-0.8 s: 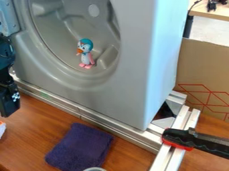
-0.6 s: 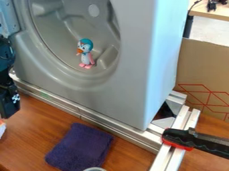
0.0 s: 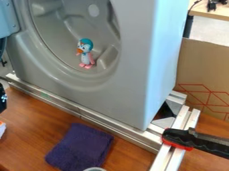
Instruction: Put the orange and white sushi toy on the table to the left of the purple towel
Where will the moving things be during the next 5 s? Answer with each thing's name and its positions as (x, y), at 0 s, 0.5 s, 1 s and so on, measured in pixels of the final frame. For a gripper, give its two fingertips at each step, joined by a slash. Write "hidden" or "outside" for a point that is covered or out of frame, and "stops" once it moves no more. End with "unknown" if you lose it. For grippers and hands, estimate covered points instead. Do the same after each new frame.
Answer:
orange and white sushi toy: (1, 130) (1, 130) (1, 130) (1, 130) hidden (0, 125) (13, 123) (28, 120) (35, 127) (40, 130) (42, 132)
black robot gripper: (0, 104)/(0, 116) (0, 112)/(0, 125) (0, 121)/(0, 133) (0, 129)/(0, 140) (0, 129)/(0, 138) (0, 124)/(0, 132) (7, 122)/(12, 130) (15, 121)/(26, 127) (20, 129)/(33, 135) (25, 132)/(38, 139) (24, 135)/(40, 143)

